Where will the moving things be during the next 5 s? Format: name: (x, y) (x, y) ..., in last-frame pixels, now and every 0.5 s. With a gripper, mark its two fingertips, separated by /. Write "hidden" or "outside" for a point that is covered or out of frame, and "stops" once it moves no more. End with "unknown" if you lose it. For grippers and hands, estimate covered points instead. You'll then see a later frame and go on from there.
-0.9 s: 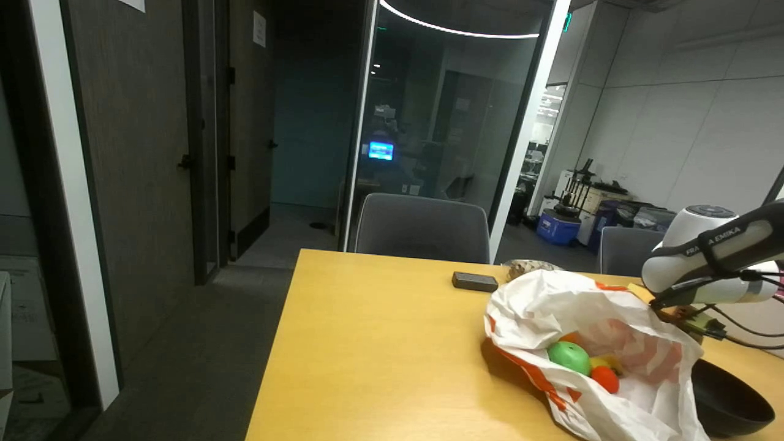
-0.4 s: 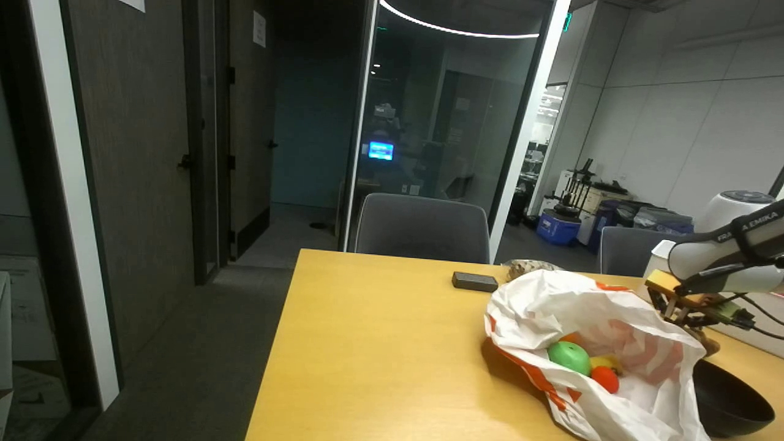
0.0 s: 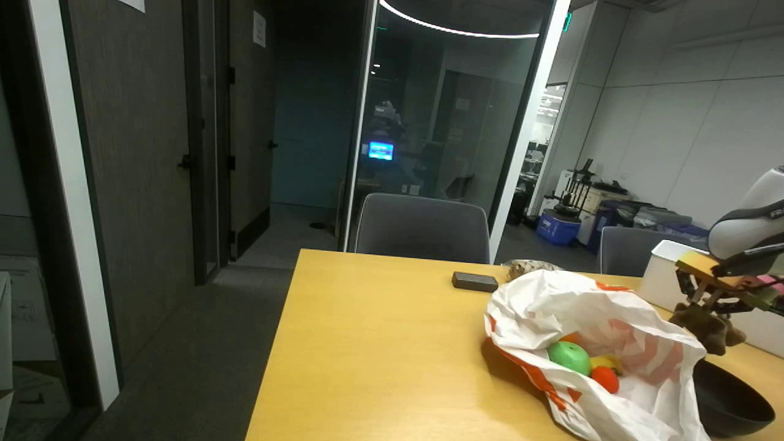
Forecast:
brown plush moose: (704, 331) (739, 311) (750, 292) (759, 298) (714, 347) (652, 368) (642, 358) (633, 349) (631, 354) (622, 355) (620, 354)
gripper: (695, 315)/(689, 312) (737, 292)/(730, 288) (758, 278)/(751, 274) outside (727, 333)/(723, 329) (646, 347)/(643, 345) (624, 328)/(620, 325) (625, 332)/(621, 330) (624, 340)/(619, 338) (629, 349)/(600, 337) (668, 338)/(614, 316)

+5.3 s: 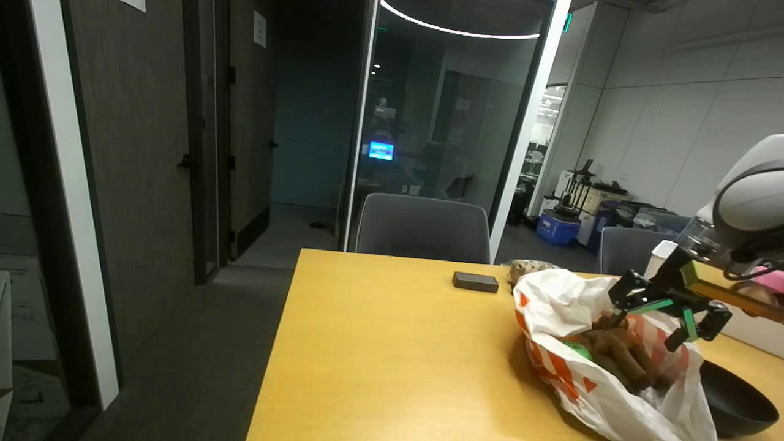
white and red plastic bag: (614, 358) (613, 358) (613, 358) (612, 358) (615, 358) (621, 356) (635, 345) (635, 341) (628, 349) stops
gripper: (666, 347)/(614, 327) (667, 396)/(620, 384) (631, 397)/(588, 391) (620, 399)/(587, 397) (607, 399)/(600, 398) (621, 400)/(619, 400) (676, 354)/(675, 354) (729, 311)/(728, 311) (696, 352)/(696, 352) (687, 379)/(681, 378) (744, 328)/(721, 317)

